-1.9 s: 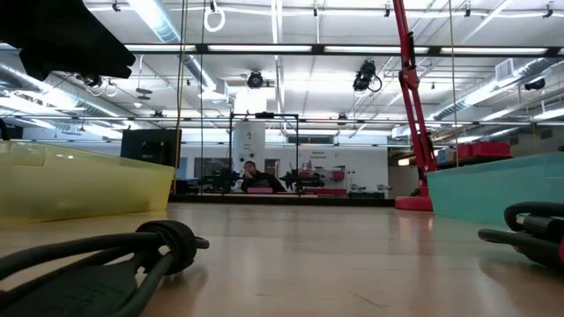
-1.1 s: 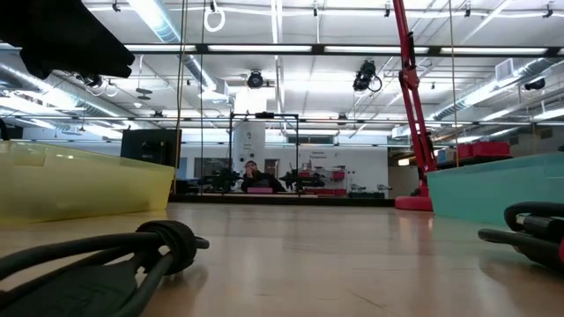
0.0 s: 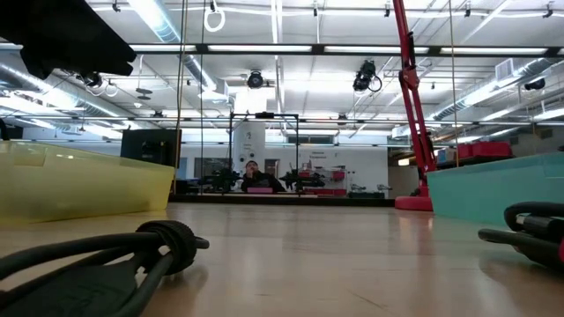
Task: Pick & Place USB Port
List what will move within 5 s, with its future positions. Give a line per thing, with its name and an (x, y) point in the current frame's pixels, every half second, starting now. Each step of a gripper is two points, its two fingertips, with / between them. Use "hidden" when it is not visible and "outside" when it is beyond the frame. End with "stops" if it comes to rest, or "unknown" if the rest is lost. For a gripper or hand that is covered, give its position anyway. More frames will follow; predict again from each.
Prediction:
robot's right gripper: outside outside outside outside outside outside outside outside outside outside (535, 117)/(547, 117)

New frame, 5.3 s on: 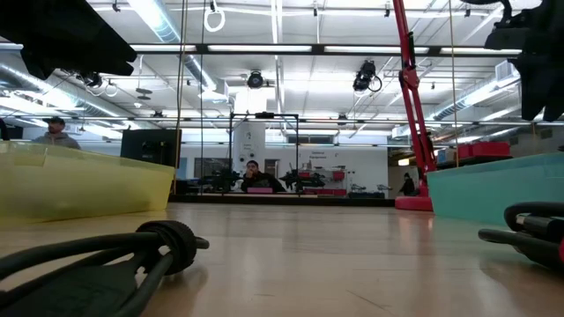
black cable with red strap: (548, 236) (548, 236) (548, 236) (548, 236) (548, 239) (547, 244) (544, 237) (523, 172) (501, 115) (520, 129) hidden
robot's right gripper: (526, 121)/(549, 122) (464, 41)/(472, 66) outside outside outside (542, 205)/(548, 225) (562, 261)/(562, 266) (485, 143)/(485, 143) (459, 86)/(459, 86) (513, 116)/(513, 116) (504, 120)/(516, 122)

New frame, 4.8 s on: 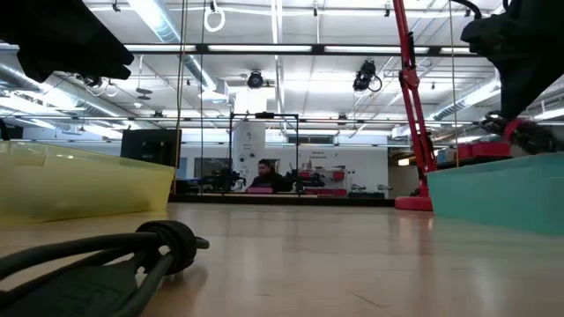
robot's left gripper: (130, 76)/(132, 63) (125, 80)/(126, 65) outside outside outside outside outside outside outside outside outside
robot's right gripper: (505, 117)/(509, 118) (434, 76)/(446, 93) (397, 79)/(402, 91) (400, 100)/(404, 107) (394, 95)/(399, 103) (390, 92)/(394, 100) (388, 91)/(393, 99) (387, 90)/(393, 98) (387, 90)/(392, 98) (360, 48)/(363, 60) outside

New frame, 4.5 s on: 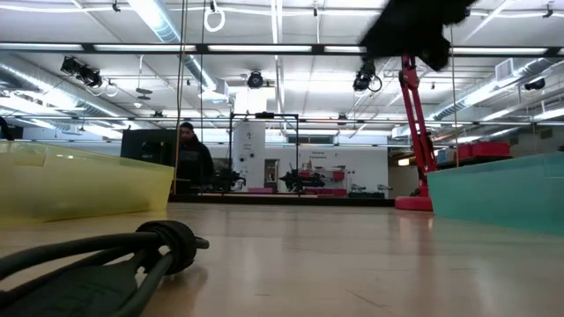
robot's right gripper: (360, 48)/(363, 60) outside outside outside outside outside outside outside outside outside outside

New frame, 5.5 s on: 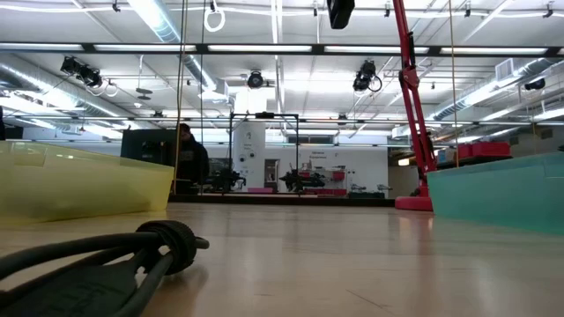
robot's right gripper: outside outside outside outside outside outside outside outside outside (365, 10)/(365, 12) (473, 87)/(474, 88)

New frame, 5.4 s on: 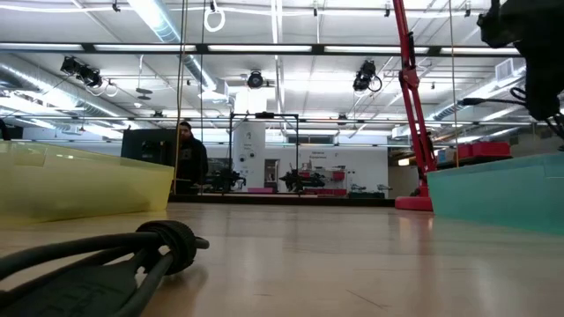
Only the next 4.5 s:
robot's right gripper: (531, 110)/(533, 111) (540, 124)/(558, 133) outside outside outside outside outside outside outside outside

